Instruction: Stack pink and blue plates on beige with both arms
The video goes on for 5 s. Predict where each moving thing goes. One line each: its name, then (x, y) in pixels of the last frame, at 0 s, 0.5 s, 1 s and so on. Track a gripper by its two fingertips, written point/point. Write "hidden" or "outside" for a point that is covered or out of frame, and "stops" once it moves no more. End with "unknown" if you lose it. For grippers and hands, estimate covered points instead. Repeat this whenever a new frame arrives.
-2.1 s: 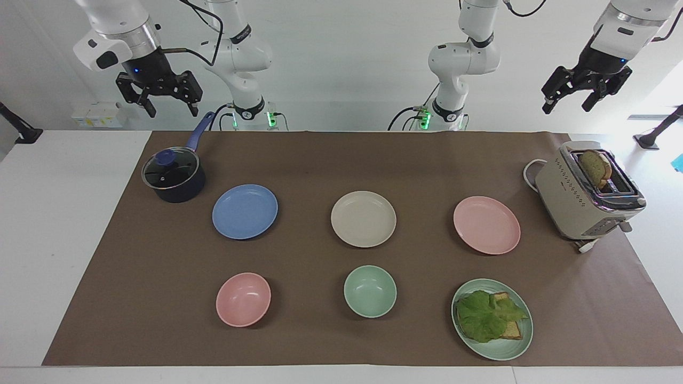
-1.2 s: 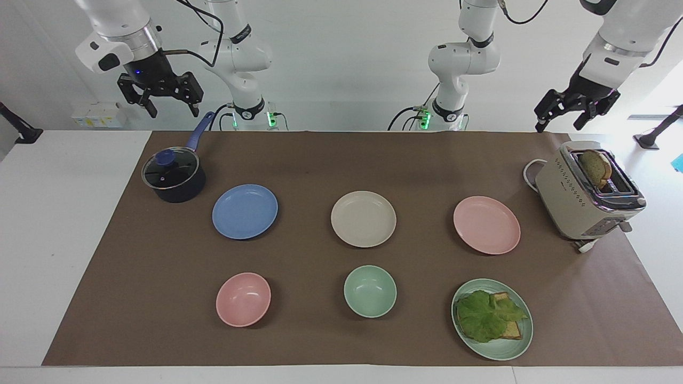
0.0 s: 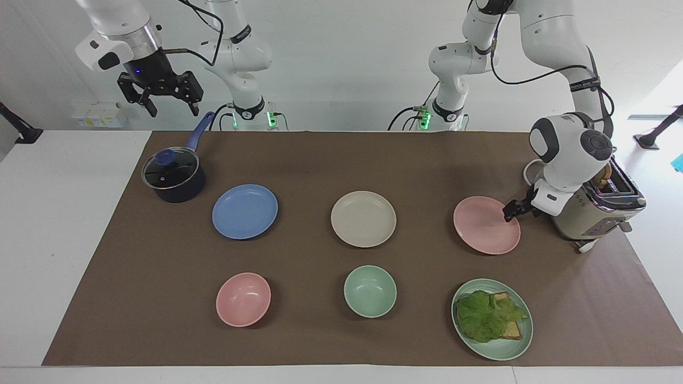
pink plate: (487, 225) (487, 225) (487, 224) (476, 210) (429, 205) (389, 211) (374, 216) (368, 218) stops
robot's left gripper: (508, 220)/(534, 215) (501, 218)/(523, 211) (510, 209)/(512, 209) (511, 193)/(512, 193) (461, 195)/(462, 195) (413, 197)/(414, 197) (402, 205)/(403, 205) (391, 203)/(393, 203) (389, 206)/(400, 203) (392, 208)/(415, 201) (483, 194)/(511, 189)
robot's right gripper: (156, 113)/(195, 113) (156, 113)/(195, 113) (156, 113)/(195, 113) (155, 113)/(194, 113) (155, 113)/(193, 113) (155, 113)/(193, 113) (155, 113)/(193, 113) (154, 113)/(193, 112) (154, 115)/(193, 115) (159, 134)/(197, 133) (177, 170)/(211, 169)

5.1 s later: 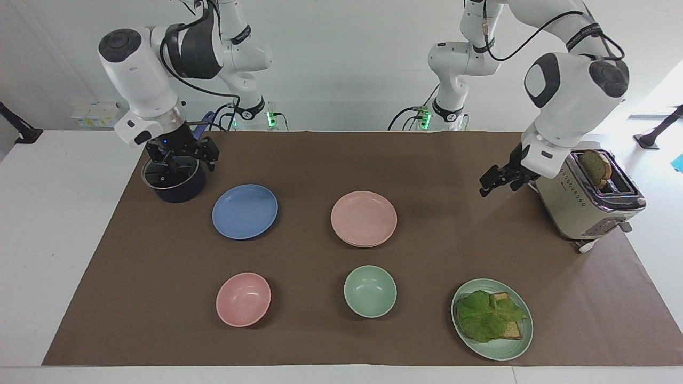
blue plate: (245, 211) (245, 211) (245, 211) (247, 211) (248, 208) (250, 186) (263, 168) (290, 158) (354, 178) (363, 190) (365, 198)
robot's left gripper: (501, 187)/(532, 182) (538, 159)/(573, 157) (541, 142)/(577, 140) stops
robot's right gripper: (182, 184)/(215, 182) (197, 213)/(228, 209) (201, 216)/(230, 212) (215, 217)/(224, 215) (217, 211)/(218, 210) (216, 190)/(217, 189) (215, 159)/(217, 159) (272, 155)/(274, 154) (323, 180)/(325, 180) (332, 194)/(334, 194) (338, 205)/(340, 205)

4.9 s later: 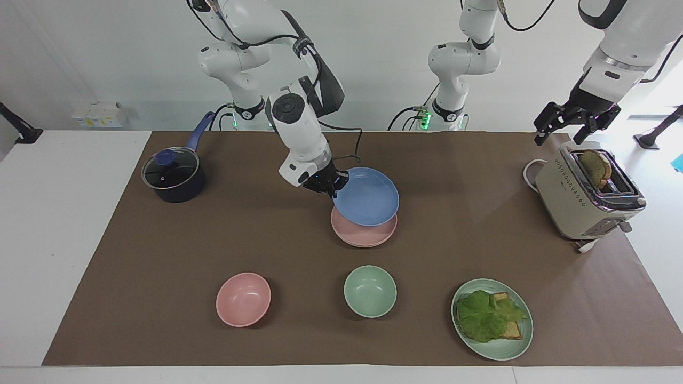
blue plate: (365, 196) (365, 208) (363, 214) stops
robot's right gripper: (338, 204)/(339, 204) (335, 208)/(337, 208) (330, 214)/(331, 214) (323, 217)/(338, 214) (282, 215)/(313, 210) (235, 189)/(268, 188) (198, 160)/(231, 162) (166, 154)/(199, 155) (146, 130)/(184, 131) (141, 111)/(182, 110) (149, 113)/(189, 112)

